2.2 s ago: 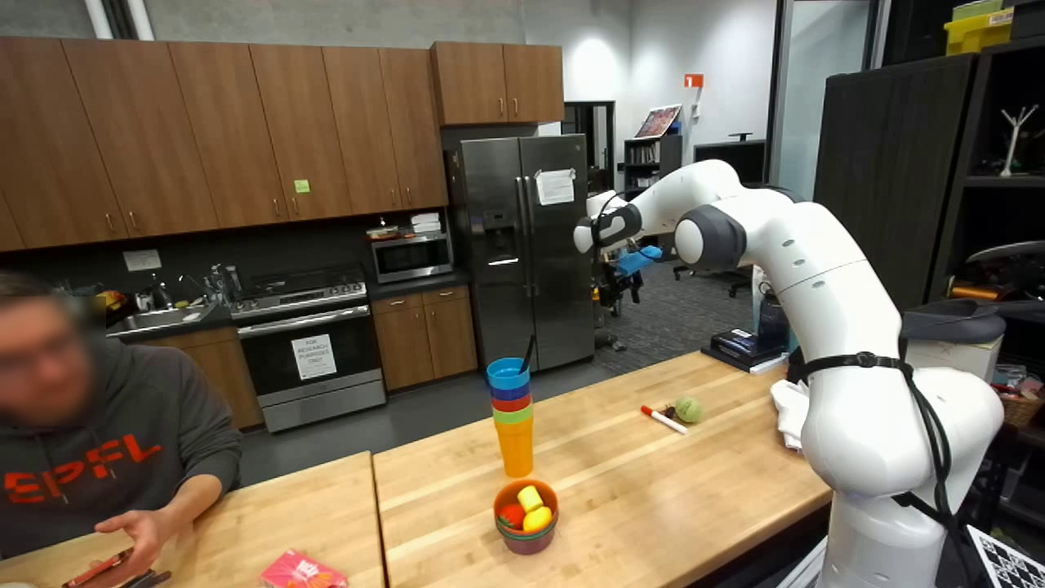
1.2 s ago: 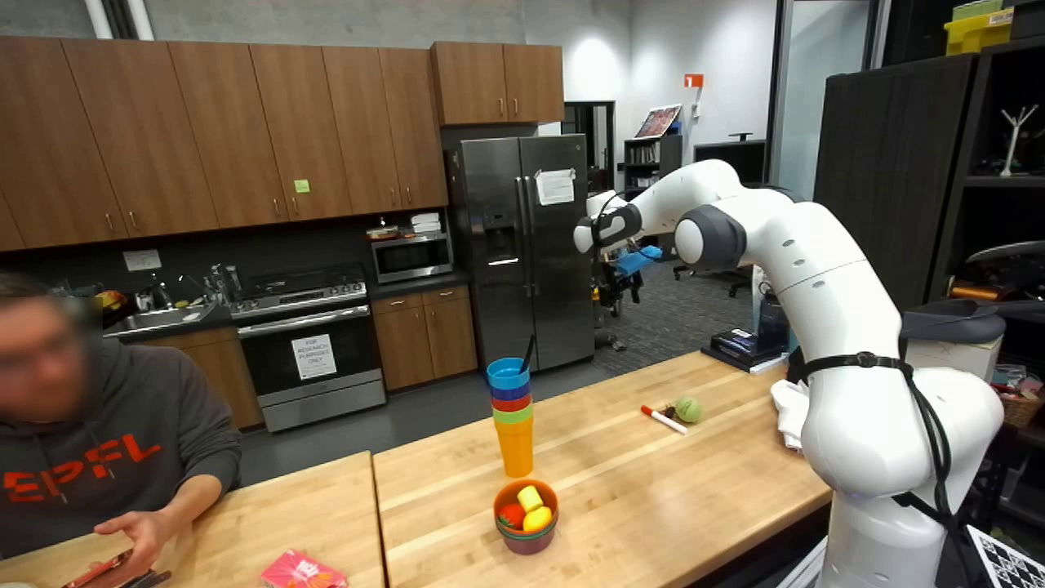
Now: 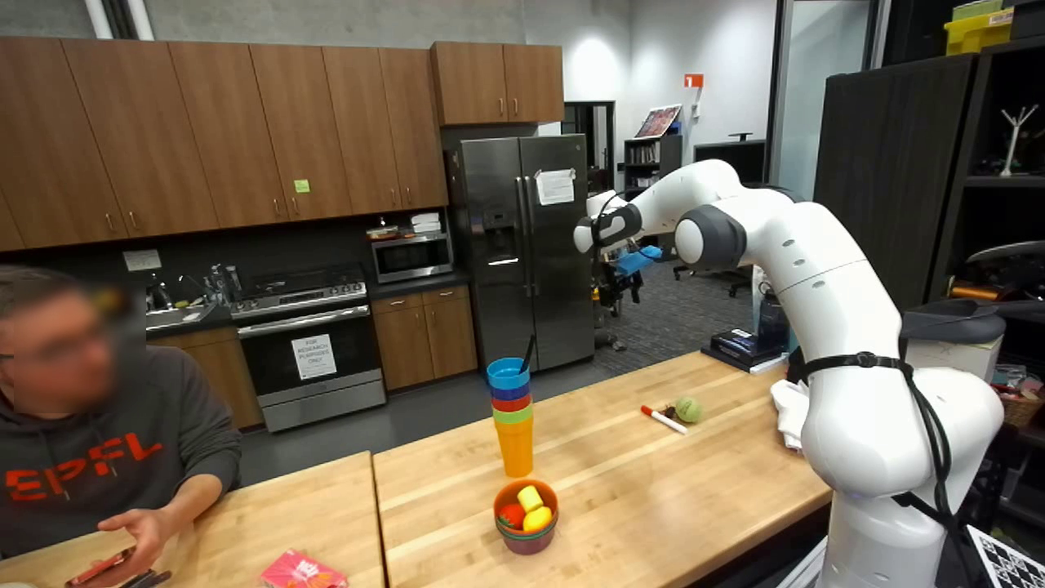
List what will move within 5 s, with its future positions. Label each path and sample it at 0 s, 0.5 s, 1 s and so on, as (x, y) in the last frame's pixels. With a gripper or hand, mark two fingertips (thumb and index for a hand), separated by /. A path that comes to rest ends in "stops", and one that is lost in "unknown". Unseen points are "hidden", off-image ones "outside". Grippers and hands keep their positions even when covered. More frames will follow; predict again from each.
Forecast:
smartphone: (101, 567) (101, 567) (101, 567) (101, 567) (101, 567) (101, 567) (101, 567) (101, 567) (101, 567) (100, 568) (69, 572)
human hand: (100, 526)/(87, 586) (100, 525)/(87, 586) (100, 525)/(87, 586) (100, 524)/(87, 586) (100, 524)/(87, 586) (100, 524)/(87, 586) (100, 524)/(87, 586) (100, 524)/(87, 586) (99, 524)/(87, 586) (97, 525)/(86, 586) (73, 527)/(59, 585)
gripper: (637, 302)/(617, 315) (637, 302)/(617, 315) (637, 301)/(617, 315) (637, 301)/(617, 315) (636, 304)/(616, 317) (631, 311)/(611, 324) (629, 313)/(609, 325) (636, 299)/(615, 311) (647, 296)/(625, 307) (657, 299)/(637, 310) (657, 300)/(637, 311)

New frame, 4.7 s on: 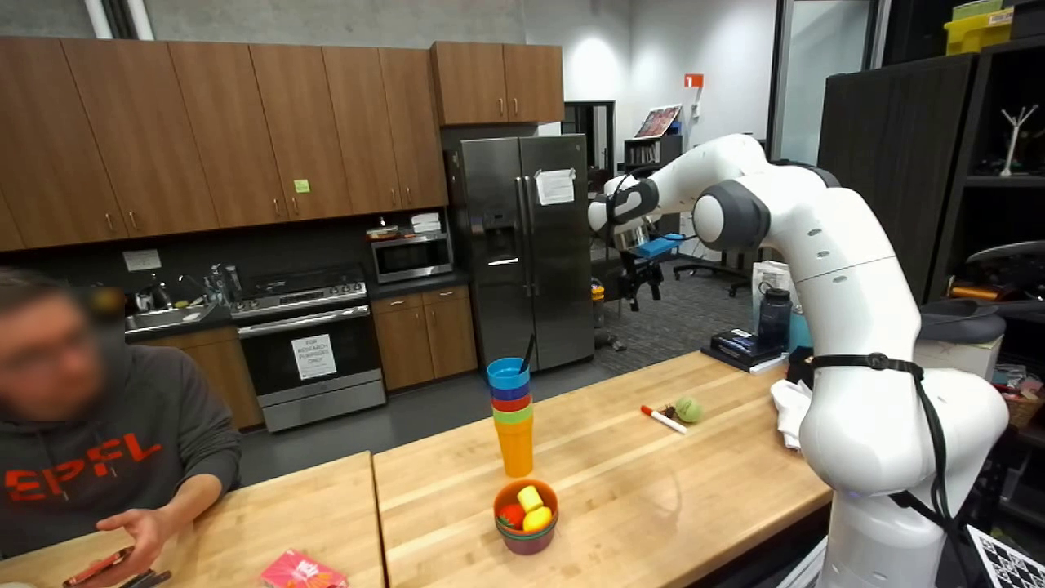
smartphone: (100, 568) (56, 573) (44, 572) (52, 573) (53, 573) (54, 572) (56, 573) stops
human hand: (96, 526)/(85, 586) (63, 527)/(48, 585) (54, 526)/(37, 585) (57, 529)/(44, 586) (61, 527)/(46, 586) (64, 525)/(47, 585) (65, 527)/(52, 585) (63, 530)/(59, 586) stops
gripper: (658, 299)/(638, 310) (656, 301)/(637, 313) (686, 304)/(667, 318) (716, 323)/(696, 339) (722, 334)/(702, 351) (722, 335)/(701, 352) (723, 351)/(700, 366) (733, 358)/(709, 373) (724, 369)/(703, 382) (719, 373)/(712, 377) (717, 380)/(717, 380)

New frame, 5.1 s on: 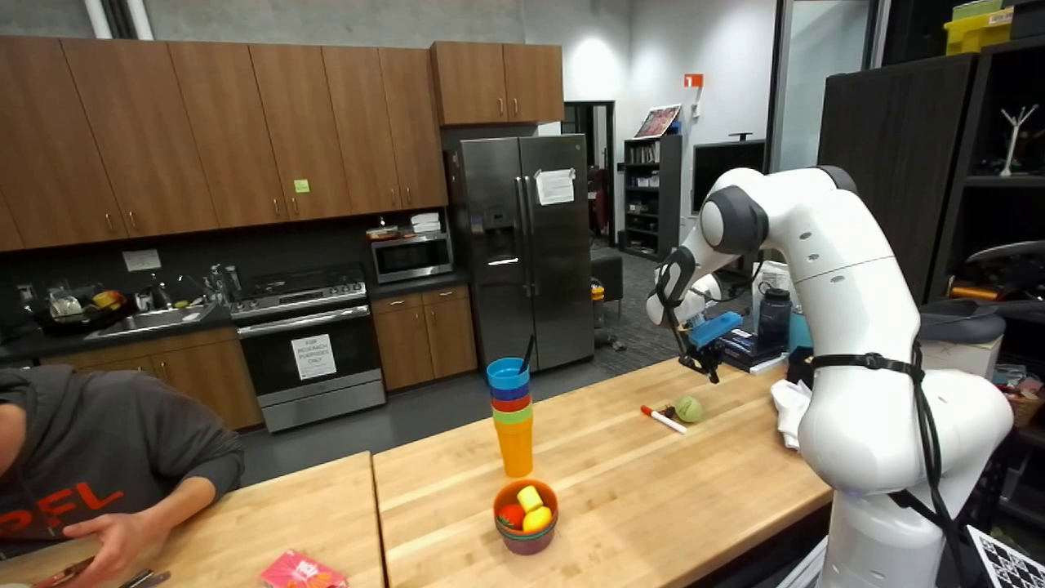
gripper: (717, 381)/(716, 381) (709, 383)/(709, 383) (696, 384)/(695, 384) (684, 388)/(684, 389) (679, 396)/(679, 396) (680, 401)/(680, 401) (682, 398)/(681, 399) (685, 398)/(684, 399) (683, 401)/(683, 402) (695, 406)/(695, 406) (715, 408)/(715, 408)

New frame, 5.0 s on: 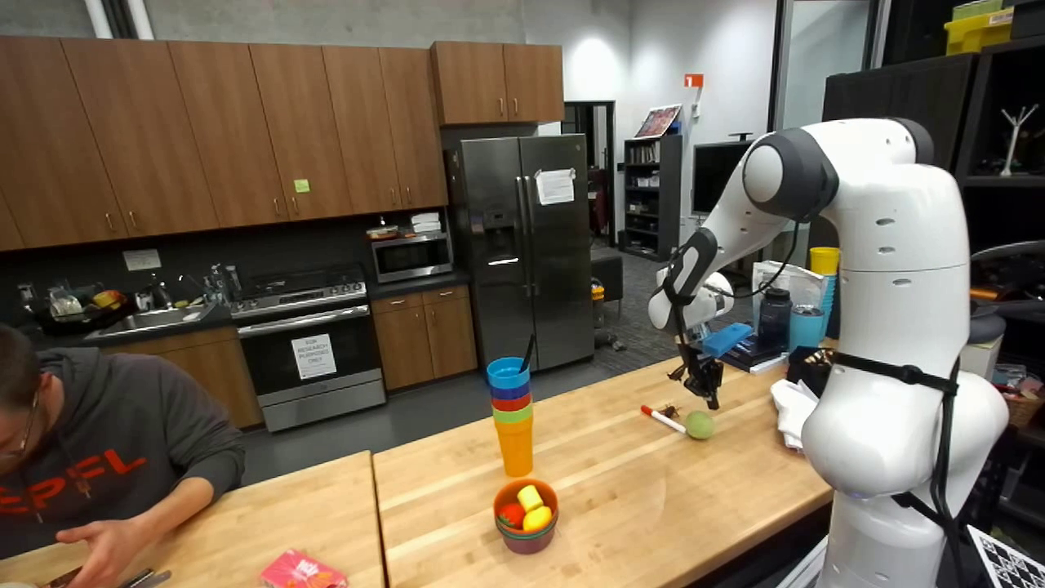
green tennis ball: (699, 425) (699, 425) (699, 425) (699, 425) (702, 427) (708, 434) (714, 441) (715, 449) (705, 454) (697, 459) (695, 464)
smartphone: (57, 581) (59, 581) (60, 580) (60, 580) (58, 579) (51, 578) (44, 574) (36, 566) (36, 569) (36, 580) (37, 579)
human hand: (57, 536)/(70, 586) (54, 577)/(70, 586) (57, 557)/(70, 586) (58, 555)/(70, 586) (59, 551)/(69, 586) (58, 549)/(67, 586) (55, 546)/(62, 586) (46, 543)/(50, 586) stops
gripper: (715, 408)/(715, 408) (704, 395)/(704, 395) (684, 399)/(684, 399) (683, 418)/(683, 418) (681, 415)/(681, 415) (693, 417)/(693, 418) (710, 414)/(709, 414) (753, 406)/(752, 406) (770, 422)/(770, 423) (763, 430)/(763, 431) (742, 429)/(742, 429)

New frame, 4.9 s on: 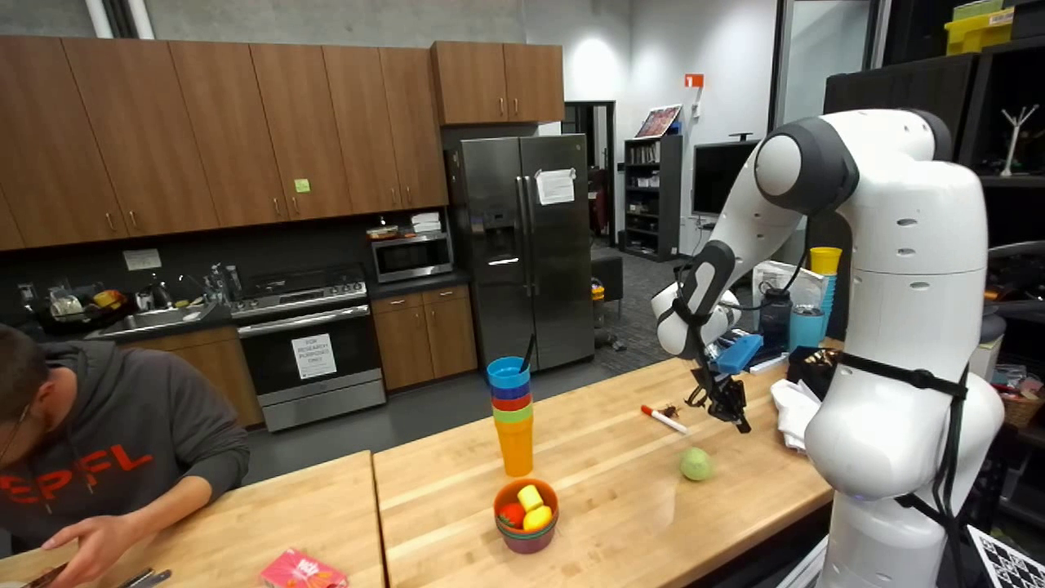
green tennis ball: (696, 464) (694, 465) (694, 466) (694, 466) (694, 466) (694, 466) (694, 466) (693, 466) (691, 470) (685, 472) (678, 475)
human hand: (44, 546)/(51, 586) (44, 549)/(55, 586) (43, 553)/(56, 586) (42, 557)/(57, 586) (42, 560)/(57, 586) (50, 561)/(59, 586) (59, 563)/(61, 586) (65, 562)/(62, 586) stops
gripper: (747, 431)/(747, 431) (733, 425)/(733, 425) (719, 424)/(719, 424) (731, 418)/(731, 418) (745, 423)/(745, 423) (739, 439)/(739, 439) (735, 456)/(734, 456) (721, 456)/(720, 456) (706, 455)/(706, 456) (696, 458)/(696, 458) (680, 459)/(679, 459)

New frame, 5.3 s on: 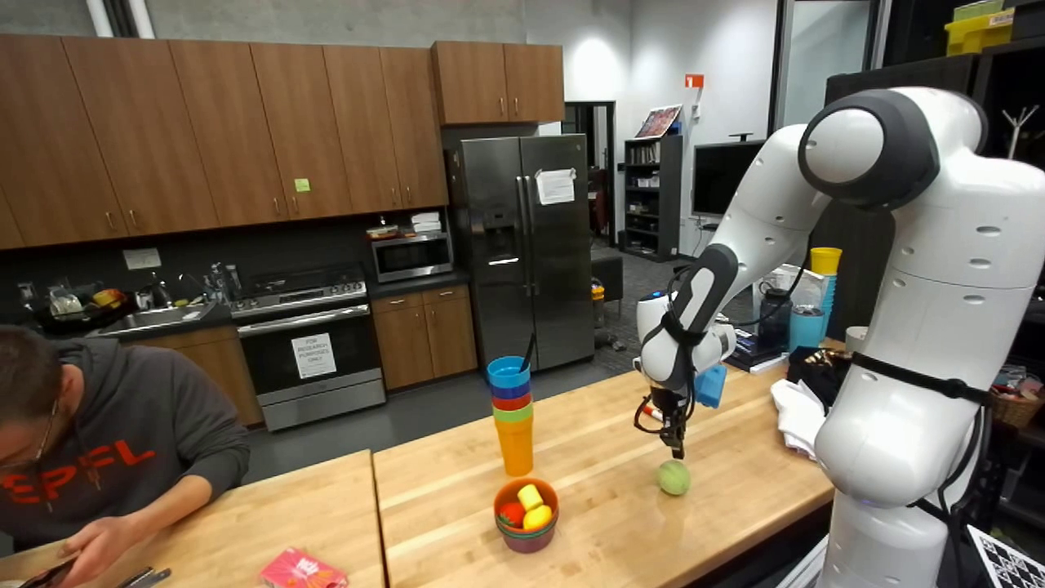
gripper: (679, 457)/(678, 458) (673, 437)/(669, 449) (664, 399)/(661, 422) (671, 401)/(685, 423) (674, 401)/(690, 423) (674, 402)/(690, 423) (683, 404)/(695, 425) (705, 399)/(699, 419) (707, 412)/(704, 430) (706, 414)/(704, 433) (694, 424)/(690, 444)

